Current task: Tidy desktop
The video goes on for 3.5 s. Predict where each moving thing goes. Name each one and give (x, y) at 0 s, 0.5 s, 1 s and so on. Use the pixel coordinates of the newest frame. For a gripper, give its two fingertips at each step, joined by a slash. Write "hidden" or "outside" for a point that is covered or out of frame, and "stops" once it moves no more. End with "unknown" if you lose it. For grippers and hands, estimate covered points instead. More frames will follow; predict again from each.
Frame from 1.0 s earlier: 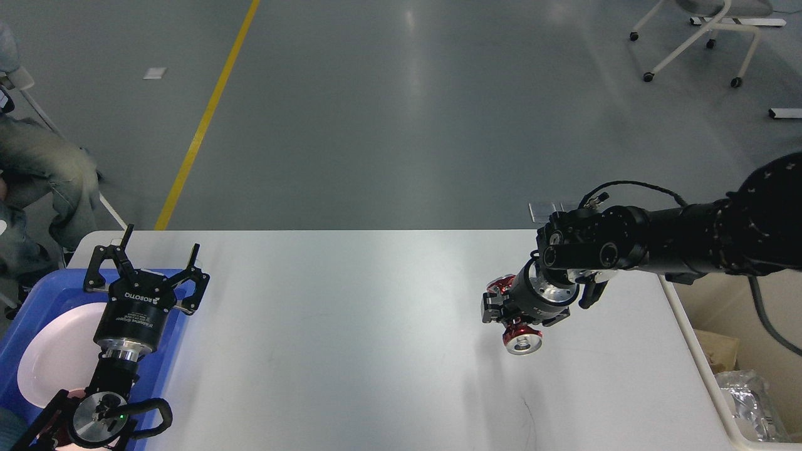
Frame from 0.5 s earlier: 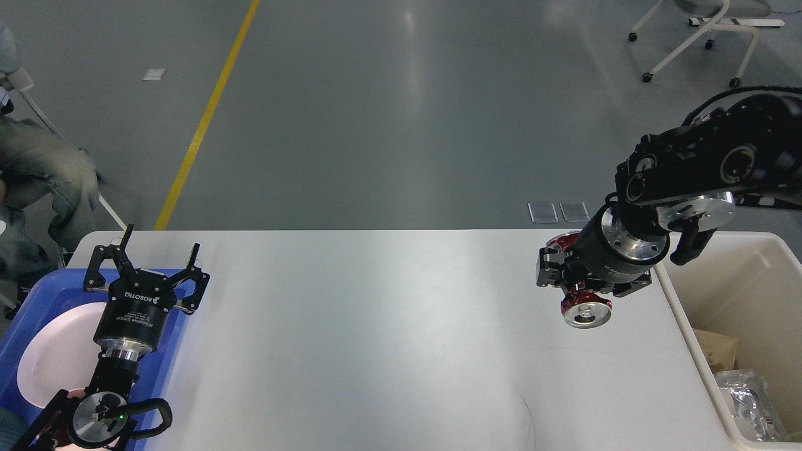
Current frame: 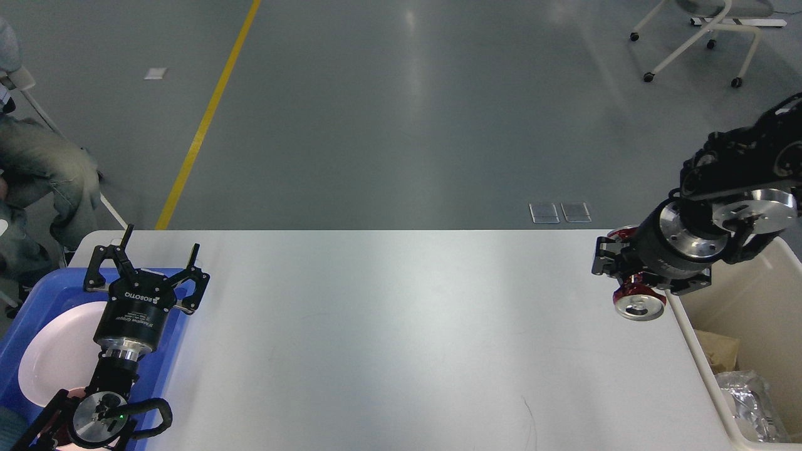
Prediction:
crushed red soda can: (633, 276) (779, 302) (780, 360) (767, 371) (742, 392) stops
robot's right gripper: (638, 283)/(638, 283) (776, 310)/(776, 310) (781, 360)/(781, 360) (757, 357)/(799, 392) (758, 346)/outside (750, 317)/(795, 358) (706, 197)/(705, 246) (655, 135)/(619, 179)

